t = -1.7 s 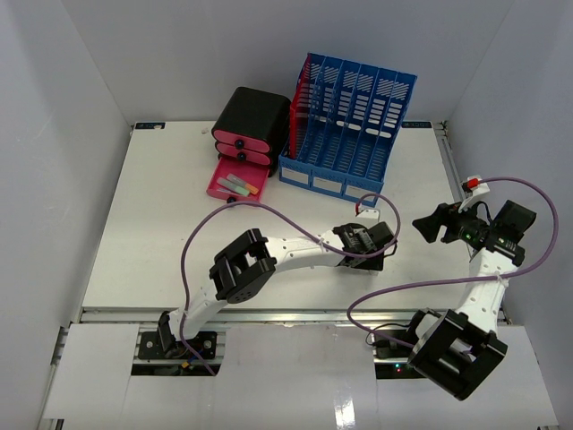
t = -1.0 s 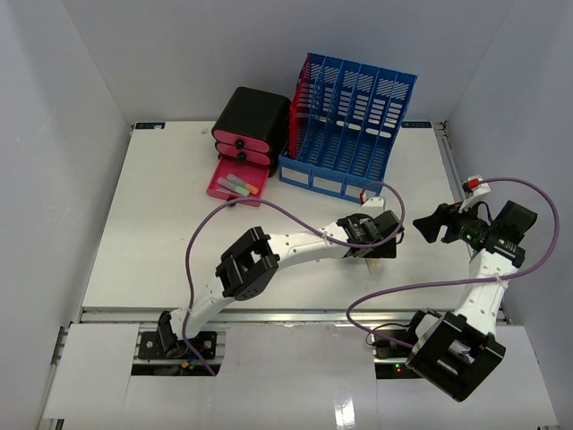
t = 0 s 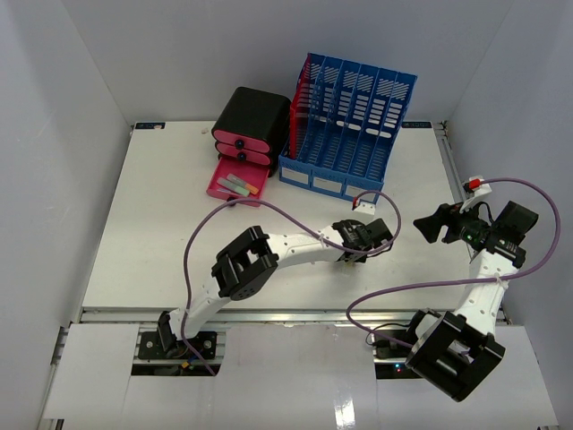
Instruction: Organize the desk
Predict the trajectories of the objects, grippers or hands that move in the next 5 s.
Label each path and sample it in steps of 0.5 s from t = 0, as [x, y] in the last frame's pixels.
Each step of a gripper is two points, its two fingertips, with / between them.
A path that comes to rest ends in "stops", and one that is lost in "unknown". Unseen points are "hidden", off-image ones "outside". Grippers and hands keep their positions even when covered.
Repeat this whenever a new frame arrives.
yellow highlighter: [351, 253] hidden [277, 227] [260, 201] [247, 180] stops
robot's left gripper: [341, 250]/[354, 253] [341, 252]/[345, 253] [304, 258]/[310, 259] [243, 187]/[247, 182] [247, 170]/[249, 165] [243, 178]/[252, 156] [234, 167]/[245, 146] [190, 198]/[202, 182] [217, 226]/[220, 220] [221, 223]/[223, 216] [224, 216]/[226, 208]

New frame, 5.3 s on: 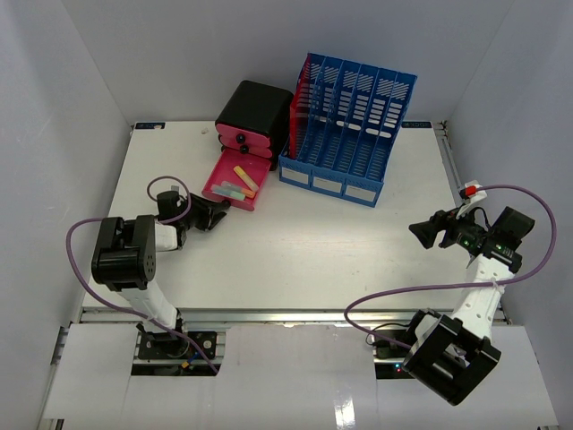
yellow highlighter: [246, 178] [246, 176] [247, 176] [248, 174] [249, 171] [251, 165] [254, 160] [255, 161] hidden hidden hidden
pink drawer with black knob: [237, 180] [237, 179] [238, 179] [238, 177] [239, 174] [242, 168] [245, 163] [247, 159] [249, 156] stops
orange highlighter: [238, 189] [238, 188] [239, 187] [240, 185] [241, 181] [244, 175] [247, 167] [250, 163] [252, 159] hidden hidden
green highlighter: [228, 193] [228, 191] [229, 190] [230, 188] [230, 184] [233, 177] [237, 169] [240, 165] [243, 160] hidden hidden
robot's left gripper: [224, 212]/[226, 204] [225, 208]/[227, 201] [225, 209]/[227, 202] [225, 206]/[227, 199] [225, 202]/[228, 194] [226, 191]/[229, 184] [230, 183]/[232, 176] [232, 174]/[233, 165] [234, 167]/[235, 158] [235, 158]/[235, 149] [232, 166]/[232, 165]

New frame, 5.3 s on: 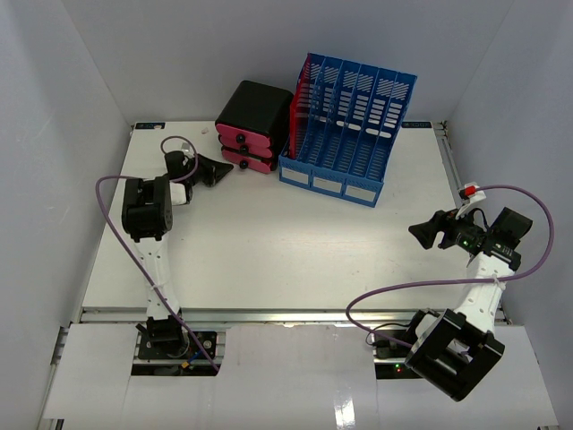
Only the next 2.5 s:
robot's left gripper: [232, 165]/[232, 165] [235, 157]/[235, 155] [234, 168]/[234, 165] [202, 172]/[212, 170] [194, 201]/[215, 205] [202, 217]/[221, 221]
robot's right gripper: [410, 227]/[429, 220] [410, 227]/[429, 220] [410, 227]/[429, 220] [407, 230]/[427, 222] [409, 238]/[435, 225] [414, 236]/[444, 224]

